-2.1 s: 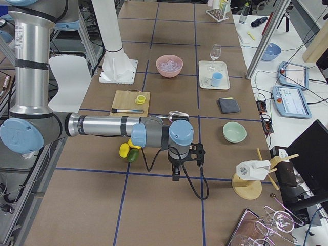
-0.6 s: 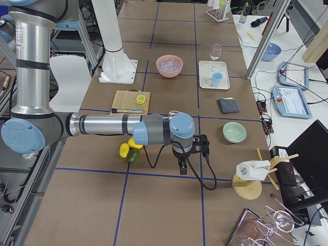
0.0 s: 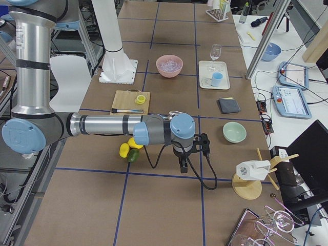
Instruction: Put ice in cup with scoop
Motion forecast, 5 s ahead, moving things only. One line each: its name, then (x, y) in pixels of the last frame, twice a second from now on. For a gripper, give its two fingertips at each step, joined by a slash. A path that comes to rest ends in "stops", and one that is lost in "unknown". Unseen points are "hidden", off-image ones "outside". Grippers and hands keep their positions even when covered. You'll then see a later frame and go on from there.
robot's left gripper: outside (199, 3)/(193, 7) (199, 19)/(190, 22) (193, 39)/(183, 41) (181, 54)/(170, 55) (178, 57)/(167, 58) (176, 60)/(166, 61) stops
robot's right gripper: (182, 150)/(183, 168) (181, 148)/(184, 166) (181, 148)/(184, 165) (181, 147)/(184, 165) (181, 147)/(184, 165) (181, 147)/(184, 164) (181, 147)/(184, 164) (182, 146)/(184, 164) (182, 142)/(185, 159) (179, 119)/(181, 134) (171, 108)/(172, 121)

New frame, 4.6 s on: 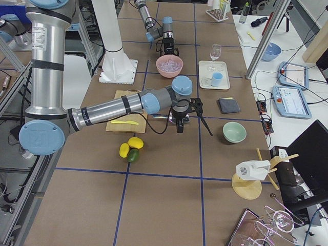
metal scoop: (175, 117) (175, 117) (175, 117) (175, 117) (175, 117) (177, 111) (179, 104) (181, 96) (182, 87) (183, 78) (174, 67)
robot's right gripper: (178, 117)/(180, 132) (170, 107)/(171, 120) (161, 108)/(161, 120) (157, 111)/(157, 122) (156, 114)/(156, 120) (157, 115)/(157, 117) (159, 107)/(160, 110) (163, 104)/(164, 106) (166, 98)/(168, 100) (167, 87)/(170, 89) (160, 68)/(162, 70)

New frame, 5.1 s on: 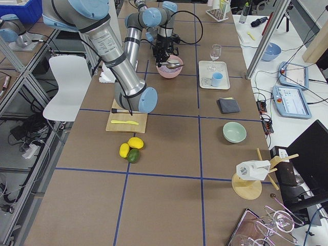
metal scoop: (172, 65) (168, 64) (165, 63) (162, 63) (162, 64) (162, 65) (161, 66) (162, 68) (164, 68) (166, 68) (168, 68)
robot's right gripper: (157, 66)/(159, 68) (151, 58)/(153, 60) (148, 56)/(150, 57) (148, 56)/(150, 57) (148, 57)/(150, 58) (146, 58)/(148, 60) (147, 62)/(149, 63) (151, 67)/(153, 69) (153, 73)/(155, 75) (152, 78)/(155, 79) (154, 79)/(156, 80)

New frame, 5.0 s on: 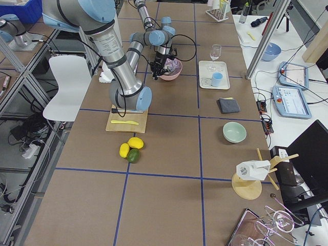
metal scoop: (168, 68) (170, 66) (172, 64) (179, 62) (192, 61) (205, 60) (209, 65) (210, 70) (208, 70) stops
robot's right gripper: (153, 79)/(156, 80) (154, 79)/(156, 80) (154, 75)/(157, 77) (160, 71)/(162, 73) (172, 65)/(173, 67) (185, 63)/(187, 65) (191, 69)/(192, 71) (192, 72)/(193, 74) (191, 69)/(193, 71) (189, 68)/(190, 70) (190, 65)/(192, 67)

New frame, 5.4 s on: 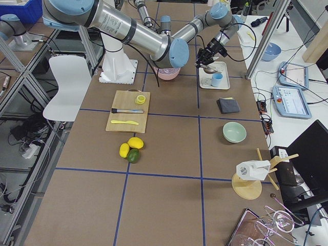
metal scoop: (208, 69) (208, 69) (208, 70) (208, 71) (208, 72) (206, 74) (195, 88) (183, 101) (178, 109) (176, 113) (175, 116)
robot's right gripper: (194, 66)/(196, 68) (195, 67)/(197, 68) (195, 67)/(197, 69) (195, 66)/(197, 68) (195, 68)/(196, 70) (180, 76)/(180, 78) (166, 90)/(166, 93) (159, 101)/(158, 104) (154, 108)/(154, 110) (154, 113)/(154, 115) (154, 114)/(154, 117)

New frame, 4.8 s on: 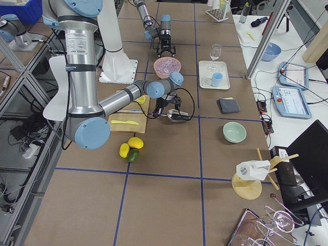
robot's left gripper: (172, 60)/(161, 60) (172, 60)/(161, 60) (172, 60)/(161, 60) (173, 59)/(162, 60) (177, 54)/(167, 54) (187, 45)/(177, 45) (194, 39)/(185, 40) (205, 27)/(196, 31) (209, 18)/(201, 23) (210, 5)/(204, 11) outside
robot's right gripper: (154, 114)/(154, 117) (154, 114)/(154, 116) (156, 110)/(155, 117) (168, 101)/(168, 111) (185, 111)/(189, 123) (190, 138)/(196, 153) (185, 151)/(190, 168) (183, 153)/(188, 170) stops

